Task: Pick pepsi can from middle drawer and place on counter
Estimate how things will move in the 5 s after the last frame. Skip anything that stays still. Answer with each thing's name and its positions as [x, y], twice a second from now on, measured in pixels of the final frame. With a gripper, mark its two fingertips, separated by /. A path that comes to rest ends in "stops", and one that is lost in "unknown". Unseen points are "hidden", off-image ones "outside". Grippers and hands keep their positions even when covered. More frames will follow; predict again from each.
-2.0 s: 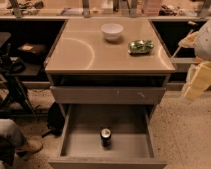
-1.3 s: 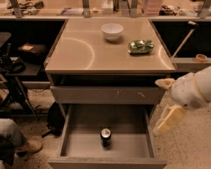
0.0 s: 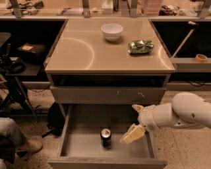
robot gripper: [122, 142]/[133, 106] [116, 142]/[132, 108] [113, 138]/[132, 107] [110, 137]/[129, 108] [104, 145]/[122, 115] [101, 147]/[118, 119] [101, 148]/[117, 121] [98, 146]/[116, 121] [96, 145]/[115, 121] [94, 149]/[112, 125] [93, 149]/[110, 127]

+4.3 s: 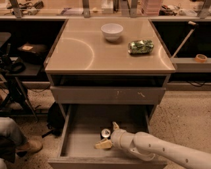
blue pepsi can: [106, 138] [106, 138] [106, 138] [107, 137] [109, 137] [112, 131] [119, 113] [127, 96] [132, 86] [135, 72] [136, 51]
robot gripper: [95, 147]/[113, 122] [93, 150]/[111, 127] [94, 147]/[109, 128] [97, 144]/[110, 128] [101, 140]/[111, 128] [105, 132]/[113, 122] [112, 114]/[120, 104] [120, 97]/[128, 86] [124, 87]/[133, 75] [127, 72]/[138, 60] [128, 50]/[141, 37]

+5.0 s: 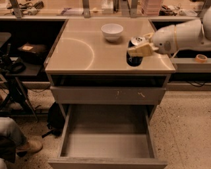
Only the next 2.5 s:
blue pepsi can: [136, 51] [123, 50] [110, 49] [112, 45] [111, 46] [112, 49]
robot gripper: [128, 50]/[141, 37] [116, 49]/[127, 37] [104, 48]/[113, 37] [105, 43]/[114, 33] [104, 45]/[113, 33] [107, 47]/[113, 33]

